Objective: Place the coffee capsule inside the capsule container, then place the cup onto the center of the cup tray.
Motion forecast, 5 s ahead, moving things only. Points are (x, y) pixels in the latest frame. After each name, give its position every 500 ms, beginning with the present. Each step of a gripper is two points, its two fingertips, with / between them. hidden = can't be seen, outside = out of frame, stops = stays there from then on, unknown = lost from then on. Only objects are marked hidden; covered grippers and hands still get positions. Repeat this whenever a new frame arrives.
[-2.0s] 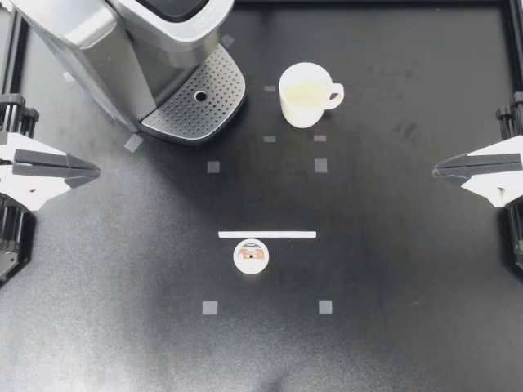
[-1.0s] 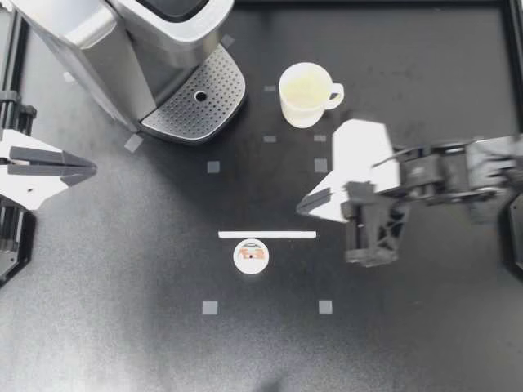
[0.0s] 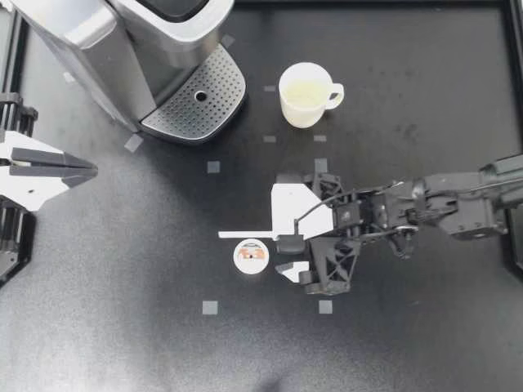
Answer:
white coffee capsule with red label: (251, 256) (251, 256) (251, 256) (250, 256) (248, 251) (269, 225) (291, 205) (308, 196) stops
robot's left gripper: (90, 170)/(90, 175) (90, 170)/(90, 175) (89, 170)/(89, 175) (90, 170)/(89, 175) (116, 169)/(116, 174) (183, 136)/(183, 140) (192, 89)/(193, 93) (212, 77)/(213, 80) (210, 68)/(211, 70) (202, 52)/(203, 54) (200, 40)/(201, 43)
robot's right gripper: (281, 277)/(280, 216) (270, 287)/(267, 226) (256, 288)/(253, 228) (250, 279)/(247, 236) (246, 271)/(244, 232) (274, 241)/(274, 199) (295, 224)/(296, 183) (317, 212)/(319, 171) stops

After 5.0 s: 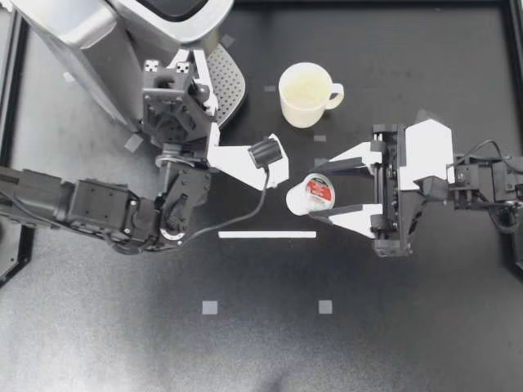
white coffee capsule with red label: (311, 194) (311, 194) (307, 193) (297, 187) (287, 171) (279, 80) (243, 26) (221, 10) (210, 14) (205, 15) (201, 13)
silver and black coffee machine lid: (172, 12) (163, 3) (162, 2) (159, 2) (144, 2) stops
robot's left gripper: (200, 40)/(201, 43) (179, 7)/(181, 9) outside outside outside outside outside stops
robot's right gripper: (317, 212)/(319, 171) (316, 212)/(318, 171) (313, 210)/(315, 169) (303, 203)/(306, 161) (297, 188)/(300, 143) (288, 94)/(300, 47) (242, 34)/outside (221, 22)/outside (208, 30)/outside (202, 31)/outside (195, 43)/outside

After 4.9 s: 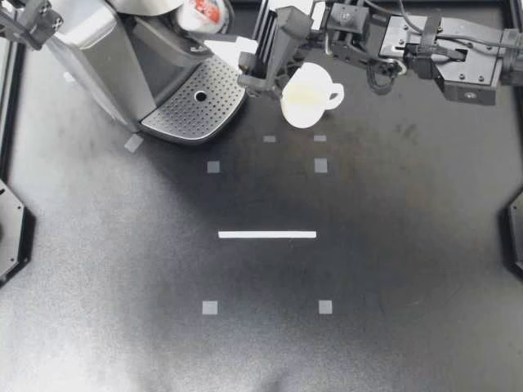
white coffee capsule with red label: (202, 13) (199, 14) (195, 14) (191, 12) (188, 11) hidden hidden hidden hidden hidden hidden
silver and black coffee machine lid: (145, 3) (145, 3) (145, 3) (154, 5) (161, 6) (164, 6) (168, 8) (172, 11) stops
robot's left gripper: outside outside outside outside outside outside outside/(184, 2) outside outside outside outside/(72, 2)
robot's right gripper: (195, 42)/outside (202, 42)/outside (237, 43)/outside (294, 47)/outside (309, 43)/outside (309, 47)/outside (317, 50)/(332, 2) (315, 55)/(330, 6) (349, 47)/(358, 2) (357, 71)/(357, 32) (345, 101)/(344, 60)

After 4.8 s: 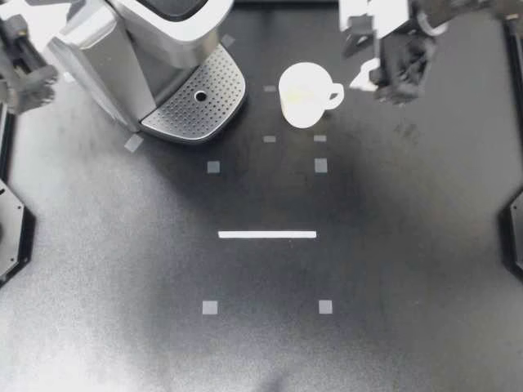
white cup with handle: (307, 95) (307, 95) (307, 95) (307, 95) (307, 95) (307, 93) (279, 88) (244, 82) (218, 79) (209, 78) (208, 77)
robot's left gripper: outside/(79, 1) outside/(74, 4) outside/(76, 4) outside outside outside outside outside outside outside outside
robot's right gripper: (348, 94)/(347, 52) (342, 107)/(343, 67) (341, 104)/(344, 64) (339, 108)/(343, 71) (337, 108)/(340, 75) (337, 99)/(338, 92) (320, 90)/(321, 83) (270, 85)/(271, 78) (247, 84)/(248, 77) (237, 82)/(237, 75) (237, 84)/(238, 74)

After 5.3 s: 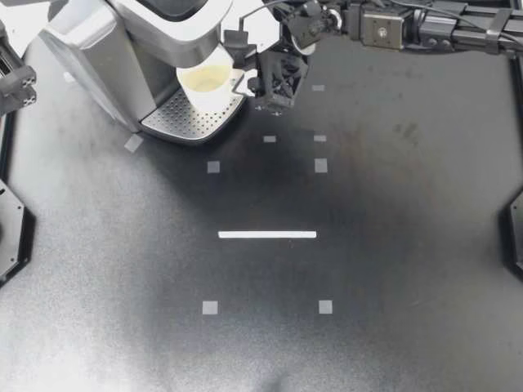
robot's left gripper: outside outside/(83, 0) outside outside outside outside outside outside outside outside outside
robot's right gripper: (236, 96)/(238, 62) (266, 91)/(270, 56) (299, 93)/(304, 73) (299, 98)/(302, 83) (301, 98)/(304, 83) (303, 101)/(307, 86) (304, 101)/(308, 86) (304, 99)/(307, 84) (301, 98)/(305, 82) (301, 97)/(305, 82) (300, 101)/(303, 86)

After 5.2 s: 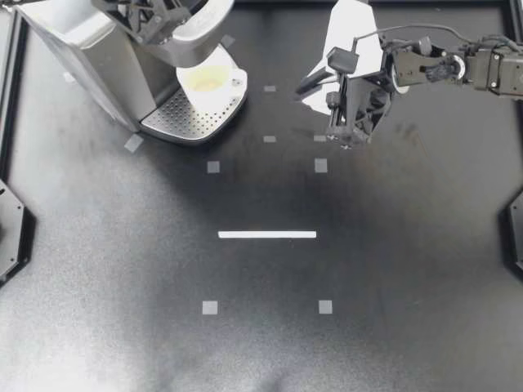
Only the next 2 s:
robot's left gripper: outside outside outside outside (200, 46)/(201, 51)

